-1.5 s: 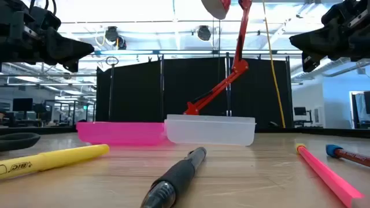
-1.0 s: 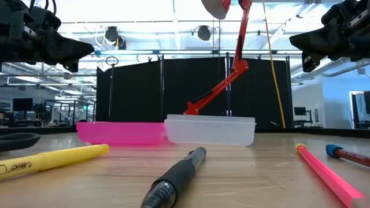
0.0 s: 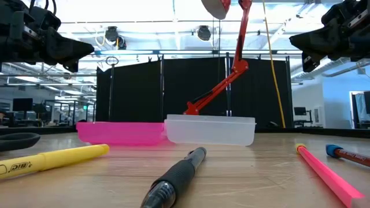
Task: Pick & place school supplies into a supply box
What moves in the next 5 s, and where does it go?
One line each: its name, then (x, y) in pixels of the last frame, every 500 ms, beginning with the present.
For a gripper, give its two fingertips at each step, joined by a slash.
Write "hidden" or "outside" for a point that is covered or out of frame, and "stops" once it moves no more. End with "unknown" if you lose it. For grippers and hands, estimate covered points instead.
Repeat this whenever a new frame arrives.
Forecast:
robot's left gripper: (94, 50)/(92, 48) (94, 50)/(92, 48) (94, 50)/(92, 48) (94, 50)/(92, 48) (94, 50)/(92, 48) (94, 39)/(92, 36) (106, 45)/(106, 44) (58, 30)/(60, 29) outside outside/(27, 91) (12, 113)/(47, 109)
robot's right gripper: (291, 44)/(291, 44) (291, 44)/(291, 44) (291, 44)/(291, 44) (291, 44)/(291, 44) (290, 43)/(290, 43) (289, 39)/(289, 39) (285, 44)/(285, 44) (285, 57)/(285, 57) (285, 50)/(285, 50) (288, 55)/(288, 55) (288, 52)/(288, 52)

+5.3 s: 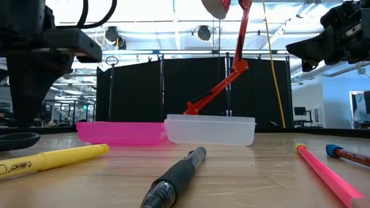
black-handled scissors: (16, 142) (17, 144) (19, 144) (51, 128) (125, 89) (189, 86) (208, 109) (207, 109) (204, 107) (200, 109) hidden
robot's left gripper: outside/(22, 131) outside/(13, 151) outside/(7, 178) (3, 144)/(12, 146) (111, 54)/(117, 52) (207, 89)/(212, 87) (207, 116)/(211, 114) (208, 113)/(212, 111) (203, 109)/(207, 108) (201, 117)/(206, 116) (198, 129)/(211, 126)
robot's right gripper: (288, 52)/(288, 52) (288, 52)/(288, 52) (289, 50)/(289, 50) (290, 57)/(290, 57) stops

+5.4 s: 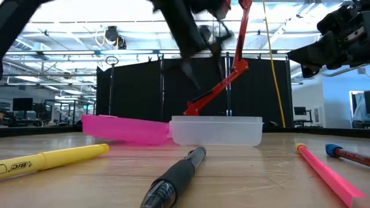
robot's left gripper: (199, 89)/(220, 80) (135, 38)/(135, 37) (113, 32)/(113, 32) (93, 38)/(93, 38) (102, 50)/(102, 50) (103, 40)/(102, 40) (103, 39)/(102, 39) (102, 38)/(102, 38) (103, 45)/(102, 45) stops
robot's right gripper: (289, 59)/(289, 59) (298, 59)/(298, 59) (298, 59)/(298, 59) (296, 51)/(296, 51) (276, 25)/(276, 25) outside outside outside outside (351, 72)/(351, 72) outside

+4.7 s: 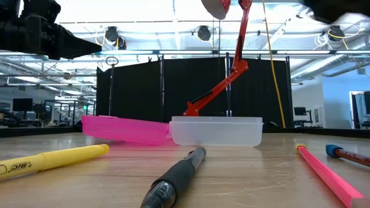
small dark eraser: hidden hidden hidden hidden hidden hidden hidden hidden (365, 139) (341, 102) (265, 54)
robot's left gripper: (102, 47)/(102, 46) (102, 47)/(102, 47) (103, 42)/(102, 42) (103, 36)/(102, 37) (102, 33)/(102, 32) (103, 37)/(102, 36) (103, 43)/(102, 41) (103, 42)/(102, 41) (103, 40)/(102, 39) stops
robot's right gripper: outside outside outside outside/(369, 93) outside/(359, 88) outside outside outside outside (335, 100)/(331, 99) (262, 54)/(259, 53)

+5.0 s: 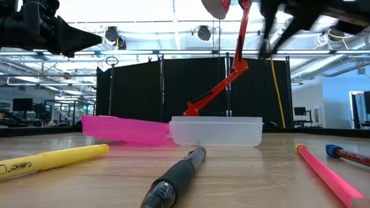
small dark eraser: (265, 54) (229, 84) hidden hidden hidden hidden hidden hidden hidden hidden hidden
robot's left gripper: (102, 38)/(102, 37) (102, 39)/(102, 38) (102, 39)/(102, 39) (102, 39)/(102, 39) (102, 39)/(102, 39) (103, 40)/(102, 40) (103, 41)/(102, 40) (99, 42)/(97, 41) (101, 56)/(102, 55) (106, 39)/(107, 38) outside
robot's right gripper: (262, 54)/(259, 53) (222, 77)/(220, 76) (216, 119)/(214, 118) (221, 121)/(215, 120) (227, 101)/(218, 98) (296, 38)/(288, 39) (336, 37)/(335, 37) (300, 8)/(300, 8) (295, 24)/(295, 24) (291, 21)/(291, 21) (293, 30)/(293, 30)

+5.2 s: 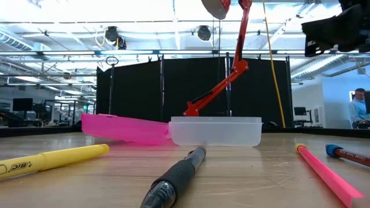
pink highlighter: hidden hidden hidden hidden (8, 154) (79, 146) (199, 133) (251, 145) (272, 150) stops
pink pencil with yellow eraser cap: (330, 176) (330, 176) (330, 176) (330, 176) (330, 176) (330, 176) (330, 176) (339, 176) (343, 176) stops
robot's left gripper: outside outside outside outside outside outside (170, 37)/(171, 37) (210, 37)/(211, 36) (125, 8)/(125, 8) (118, 9)/(118, 9) (95, 18)/(95, 18)
robot's right gripper: (303, 26)/(303, 26) (304, 23)/(304, 23) (304, 22)/(304, 22) (304, 25)/(304, 25) (304, 25)/(304, 25) (304, 25)/(304, 25) (304, 26)/(304, 26) (305, 44)/(305, 44) (305, 42)/(305, 42) (304, 37)/(304, 37) (298, 42)/(298, 42)

